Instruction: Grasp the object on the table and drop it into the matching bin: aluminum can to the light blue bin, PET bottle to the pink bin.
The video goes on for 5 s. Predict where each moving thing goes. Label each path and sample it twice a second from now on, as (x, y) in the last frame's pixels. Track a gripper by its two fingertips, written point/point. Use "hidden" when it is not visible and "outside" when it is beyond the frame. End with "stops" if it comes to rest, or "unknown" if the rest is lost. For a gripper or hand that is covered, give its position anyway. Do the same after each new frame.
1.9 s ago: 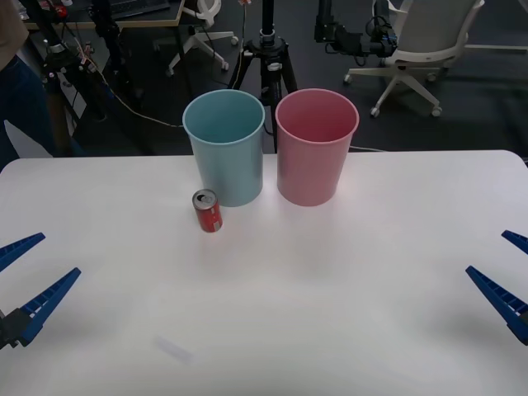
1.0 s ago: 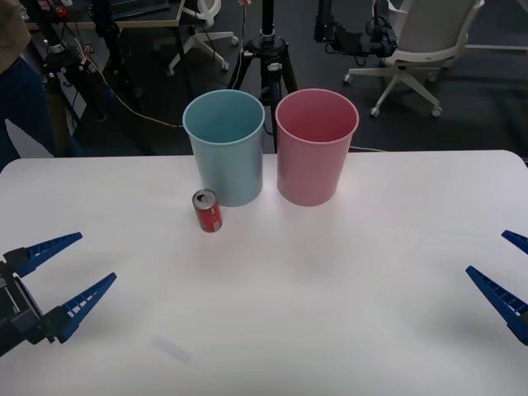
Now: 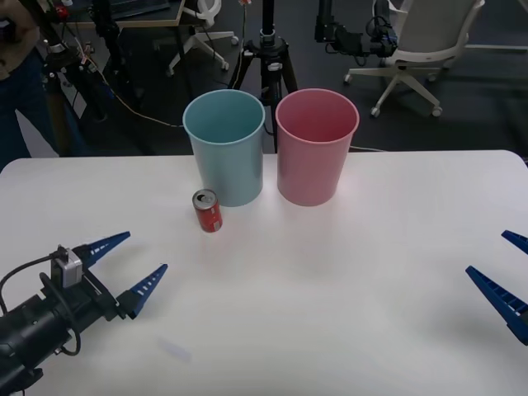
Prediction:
red aluminum can: (208, 210) (208, 210) (208, 210) (208, 210) (208, 210) (208, 210) (208, 210) (205, 210) (196, 211) (177, 214) (147, 220)
robot's left gripper: (164, 265)/(130, 235) (187, 255)/(154, 227) (205, 241)/(172, 217) (217, 230)/(183, 207) (219, 220)/(184, 199) (223, 213)/(187, 194) (226, 208)/(189, 191) (213, 201)/(203, 197) (207, 200)/(205, 199) (186, 202)/(184, 201) (156, 206)/(154, 205)

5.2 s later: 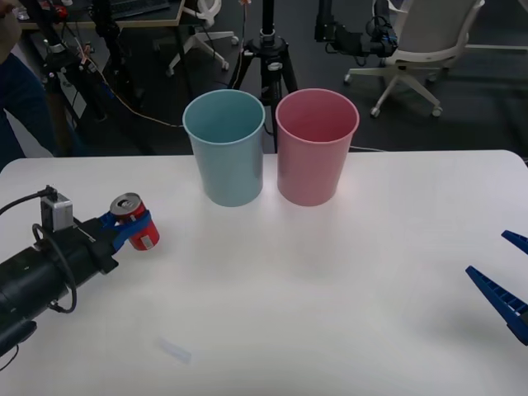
red aluminum can: (134, 221) (135, 197) (167, 150) (205, 98) (224, 69) (222, 58) (214, 58) (216, 60) hidden hidden hidden
robot's left gripper: (144, 209)/(142, 208) (140, 184)/(138, 182) (184, 133)/(181, 130) (222, 84)/(217, 80) (246, 51)/(240, 47) (235, 47)/(229, 43) (224, 47)/(218, 43) (229, 49)/(223, 46) (243, 57)/(214, 41) (250, 61)/(210, 39) (246, 69)/(209, 45)

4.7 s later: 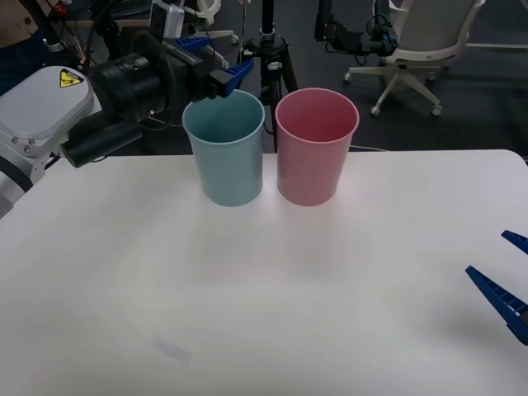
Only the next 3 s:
robot's left gripper: (251, 63)/(211, 41) (238, 73)/(202, 48) (202, 102)/(169, 69) (148, 134)/(115, 97) (106, 170)/(68, 136) (82, 230)/(40, 197) (67, 265)/(26, 228)

